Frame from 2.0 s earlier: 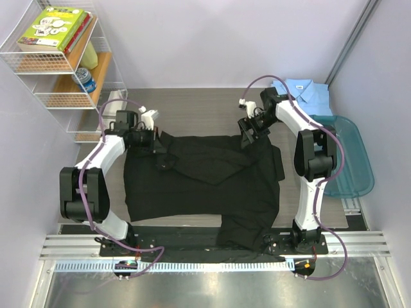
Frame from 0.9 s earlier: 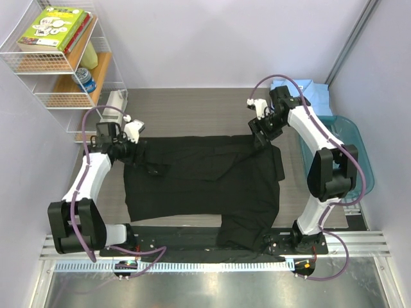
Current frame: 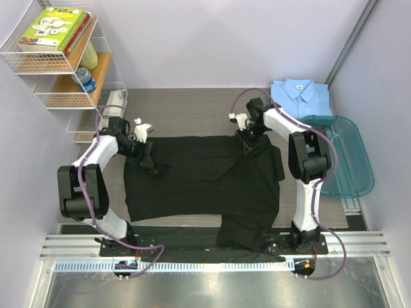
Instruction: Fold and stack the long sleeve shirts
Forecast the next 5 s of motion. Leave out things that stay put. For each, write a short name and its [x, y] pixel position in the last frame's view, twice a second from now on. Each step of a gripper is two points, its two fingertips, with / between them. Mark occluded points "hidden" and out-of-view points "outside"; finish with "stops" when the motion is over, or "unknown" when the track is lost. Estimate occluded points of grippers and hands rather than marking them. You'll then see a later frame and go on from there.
black long sleeve shirt: [208, 181] [208, 181] [208, 181] [208, 181] [211, 155] stops
robot's left gripper: [145, 163]/[154, 166] [148, 157]/[148, 157] [138, 159]/[146, 163] [146, 170]/[152, 173] [150, 147]/[157, 151] [150, 179]/[157, 189] [176, 192]/[180, 204] [151, 186]/[156, 195] [144, 187]/[148, 197] [143, 190]/[145, 195] [142, 195]/[142, 195]
robot's right gripper: [245, 156]/[248, 154] [248, 156]/[248, 156] [248, 157]/[256, 151] [256, 169]/[261, 165] [254, 144]/[261, 139] [263, 197]/[266, 184] [258, 206]/[256, 195] [272, 205]/[270, 189] [267, 195]/[267, 191] [266, 189]/[266, 189] [268, 189]/[268, 189]

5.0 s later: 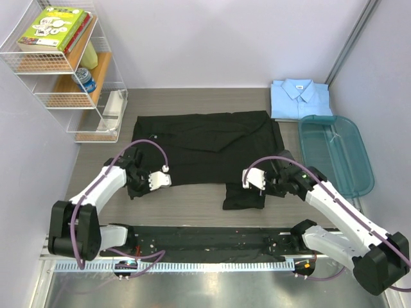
robot's left gripper: [141, 196]/[141, 196] [143, 189]/[145, 196] [144, 190]/[144, 190] [142, 190]/[142, 190] [142, 167]/[142, 167] [143, 160]/[143, 160] [142, 154]/[142, 154] [137, 148]/[142, 154] [145, 162]/[151, 169] [145, 169]/[149, 174] [162, 159]/[167, 172]
robot's right gripper: [268, 189]/[268, 189] [268, 191]/[268, 191] [268, 191]/[268, 191] [267, 185]/[267, 185] [265, 155]/[265, 155] [256, 134]/[256, 134] [255, 128]/[255, 128] [267, 137]/[273, 128] [269, 154]/[275, 151] [269, 165]/[273, 163] [269, 166]/[275, 159]

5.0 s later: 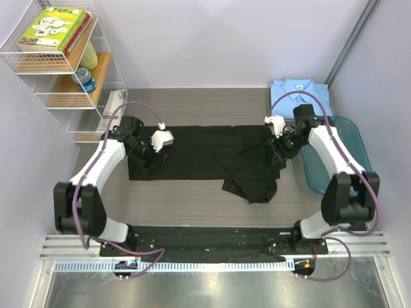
black long sleeve shirt: [209, 155] [209, 155] [209, 155] [208, 155] [207, 155] [207, 155] [207, 155] [207, 153] [207, 151] [209, 147] [210, 145]
robot's left gripper: [155, 160]/[162, 172] [168, 160]/[175, 172] [161, 159]/[170, 171] [164, 158]/[172, 170] [204, 171]/[203, 195] [226, 178]/[227, 195] [223, 172]/[228, 190] [224, 180]/[226, 189] [228, 125]/[228, 125] [226, 82]/[226, 82] [224, 63]/[224, 63]
robot's right gripper: [271, 164]/[279, 158] [234, 202]/[236, 191] [230, 191]/[232, 186] [229, 194]/[229, 194] [232, 192]/[232, 192] [236, 186]/[236, 186] [237, 184]/[237, 184] [233, 179]/[233, 179] [245, 155]/[256, 137] [262, 142]/[274, 135] [253, 157]/[259, 156]

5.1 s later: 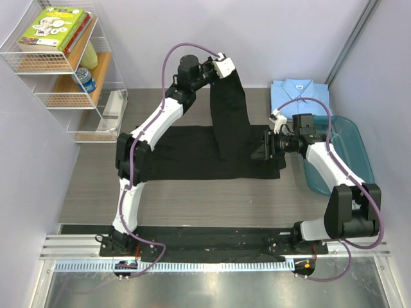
black long sleeve shirt: [210, 145] [208, 149] [206, 153] stops
robot's left gripper: [225, 62]/[225, 62] [216, 106]/[216, 106] [189, 138]/[189, 138] [174, 161]/[174, 161] [166, 157]/[166, 157] [160, 147]/[156, 159] [148, 163]/[157, 167] [149, 165]/[155, 163] [150, 164]/[156, 162] [156, 162]/[157, 162] [153, 156]/[153, 156]
robot's right gripper: [251, 156]/[258, 155] [247, 159]/[249, 159] [251, 165]/[252, 165] [251, 166]/[252, 166] [252, 166]/[253, 166] [252, 148]/[254, 148] [249, 142]/[252, 141] stops

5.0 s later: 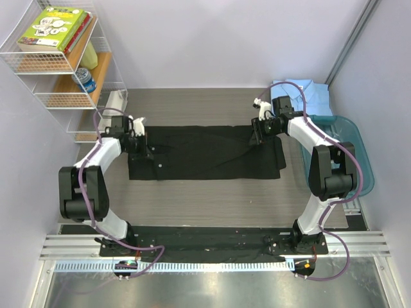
robot's left gripper: [154, 158]/[154, 158] [150, 157]/[154, 157] [152, 166]/[158, 165] [155, 164]/[157, 164] [156, 161]/[156, 161] [152, 150]/[153, 150] [152, 159]/[158, 158] [153, 160]/[160, 159] [158, 160]/[158, 160] [158, 153]/[158, 153] [143, 156]/[158, 152]
robot's right gripper: [250, 144]/[254, 143] [250, 145]/[255, 144] [251, 148]/[256, 147] [251, 148]/[256, 146] [251, 148]/[256, 146] [250, 148]/[257, 146] [250, 148]/[257, 146] [250, 149]/[257, 147] [250, 149]/[257, 147] [249, 149]/[257, 147] [213, 157]/[220, 151]

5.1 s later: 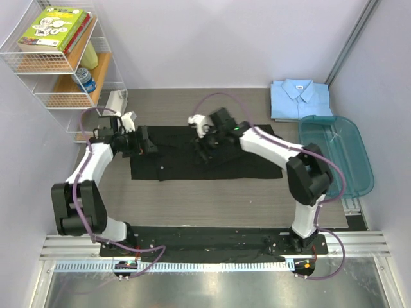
robot's left gripper: [140, 153]/[157, 149] [122, 158]/[139, 151] [125, 163]/[141, 155] [136, 165]/[149, 156] [147, 169]/[158, 161] [147, 168]/[158, 159] [146, 169]/[158, 159] [150, 168]/[161, 159] [157, 169]/[167, 158] [166, 161]/[166, 161] [182, 144]/[182, 144]
robot's right gripper: [196, 161]/[202, 153] [168, 173]/[173, 164] [169, 170]/[169, 170] [168, 165]/[168, 165] [168, 168]/[169, 166] [168, 176]/[171, 166] [170, 172]/[170, 172] [170, 162]/[170, 162] [170, 161]/[170, 161] [170, 164]/[173, 157] [219, 119]/[231, 113]

